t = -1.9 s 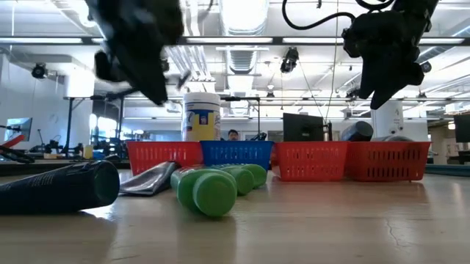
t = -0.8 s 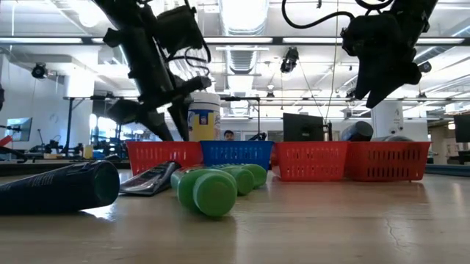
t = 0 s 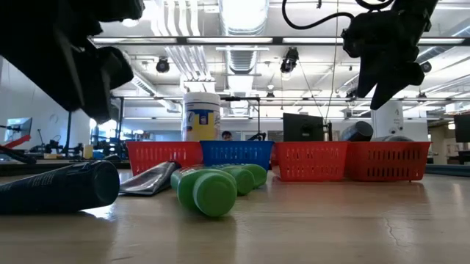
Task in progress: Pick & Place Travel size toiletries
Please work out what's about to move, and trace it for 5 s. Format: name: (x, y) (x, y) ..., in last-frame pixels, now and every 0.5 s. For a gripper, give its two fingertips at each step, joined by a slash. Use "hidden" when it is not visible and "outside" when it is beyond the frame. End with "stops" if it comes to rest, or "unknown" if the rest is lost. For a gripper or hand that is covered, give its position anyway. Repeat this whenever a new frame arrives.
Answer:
dark navy tube: (56, 189) (56, 189) (56, 189) (139, 117) hidden hidden hidden hidden hidden hidden hidden
robot's left gripper: (105, 116)/(77, 99) (95, 159)/outside (89, 205)/(40, 212) (147, 104)/(143, 93) (236, 89)/(245, 78) (235, 128)/(246, 119) (236, 120)/(253, 103) (176, 119)/(174, 108) (145, 133)/(147, 125) (130, 142)/(133, 135) (148, 147)/(169, 130)
robot's right gripper: (360, 98)/(372, 110) (364, 98)/(374, 110) (366, 100)/(375, 110) (365, 99)/(375, 111) (357, 96)/(370, 109) (355, 97)/(369, 108) (353, 96)/(369, 109) (340, 84)/(358, 105) (326, 103)/(352, 123) (300, 87)/(329, 106) (327, 91)/(354, 104)

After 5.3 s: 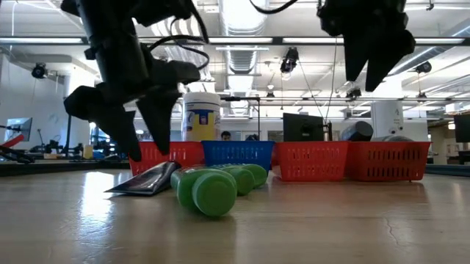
glossy dark tube: (148, 180) (146, 180) (157, 149) (199, 123) hidden hidden hidden hidden hidden hidden hidden
small green bottle: (202, 190) (204, 190) (205, 189) (205, 189) (205, 189) (205, 189) (205, 189) (205, 189) (205, 189) (205, 189) (211, 189)
robot's left gripper: (143, 159)/(169, 151) (157, 185)/(188, 179) (160, 182)/(175, 180) (225, 101)/(238, 94) (223, 127)/(238, 121) (230, 108)/(245, 101) (177, 104)/(181, 102) (110, 96)/(97, 94) (94, 70)/(82, 58) (91, 72)/(79, 58) (91, 72)/(79, 59)
robot's right gripper: (350, 82)/(368, 92) (377, 89)/(390, 97) (379, 88)/(394, 99) (375, 85)/(391, 97) (372, 84)/(391, 98) (374, 83)/(391, 97) (318, 52)/(344, 88) (229, 24)/(284, 79) (128, 45)/(226, 112) (141, 154)/(246, 177) (183, 198)/(240, 202)

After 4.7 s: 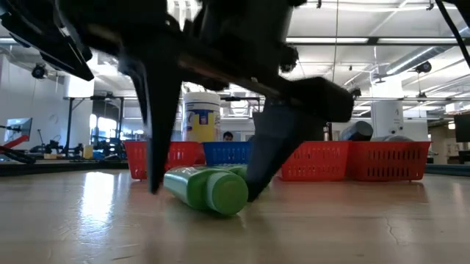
small green bottle: (205, 189) (216, 188) (252, 141) (285, 122) (301, 136) hidden hidden hidden hidden hidden hidden
small green bottle: (223, 180) (223, 180) (223, 180) (223, 180) (223, 180) (223, 180) (222, 180) (220, 166) (217, 149) (270, 101) (302, 133)
robot's left gripper: (91, 72)/(79, 59) (93, 72)/(81, 60) (110, 61)/(102, 49) (119, 60)/(117, 51) (121, 65)/(119, 57) (121, 65)/(117, 57) (114, 66)/(108, 54) (110, 67)/(102, 54) (110, 67)/(103, 54) (112, 67)/(106, 55) (114, 67)/(108, 56)
robot's right gripper: (156, 184)/(245, 196) (204, 200)/(241, 203) (260, 68)/(279, 72) (283, 131)/(298, 133) (282, 139)/(308, 142) (227, 95)/(263, 114) (204, 150)/(242, 155) (196, 188)/(238, 187) (211, 158)/(230, 160) (265, 106)/(281, 106) (295, 140)/(312, 139)

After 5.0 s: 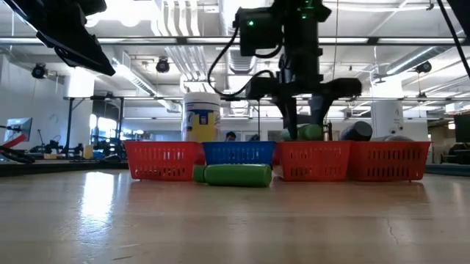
robot's right gripper: (295, 140)/(312, 139) (290, 131)/(318, 131) (244, 126)/(271, 136) (249, 135)/(260, 138) (238, 141)/(250, 143) (236, 158)/(250, 159) (244, 176)/(257, 175) (241, 180)/(255, 178) (236, 186)/(249, 184) (235, 183)/(244, 181) (242, 177)/(249, 174)

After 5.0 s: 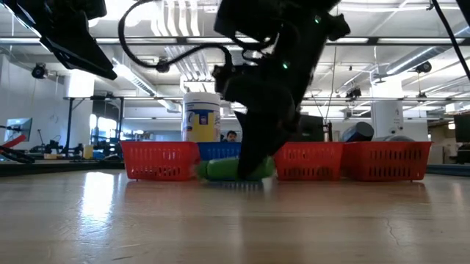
small green bottle: (236, 169) (265, 117) (303, 128) hidden hidden hidden hidden hidden hidden hidden hidden
robot's left gripper: (116, 72)/(112, 62) (116, 71)/(112, 62) (116, 71)/(112, 62) (116, 72)/(112, 63) (122, 42)/(116, 29) (108, 65)/(104, 54) (108, 97)/(107, 86) (109, 102)/(111, 94) (110, 98)/(113, 89) (111, 99)/(116, 90) (111, 97)/(117, 86)
robot's right gripper: (242, 177)/(249, 174) (248, 107)/(260, 111) (296, 128)/(312, 129) (281, 131)/(311, 135) (241, 49)/(265, 74) (270, 76)/(290, 95) (267, 72)/(283, 88) (262, 62)/(279, 81) (260, 57)/(281, 81) stops

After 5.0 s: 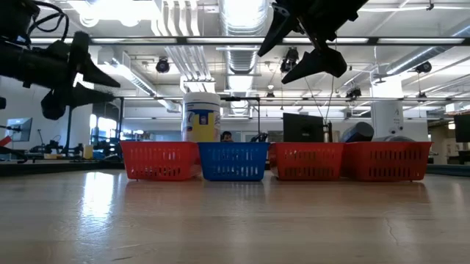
robot's left gripper: (111, 97)/(117, 86) (107, 26)/(90, 6) (107, 51)/(91, 36) stops
robot's right gripper: (259, 56)/(282, 82) (261, 58)/(280, 81) (262, 60)/(279, 79) (263, 61)/(278, 78) (261, 59)/(280, 80) (260, 57)/(281, 82) (274, 25)/(290, 54) (336, 12)/(343, 30) outside/(362, 16) (372, 28)/(363, 43) (371, 62)/(362, 72)

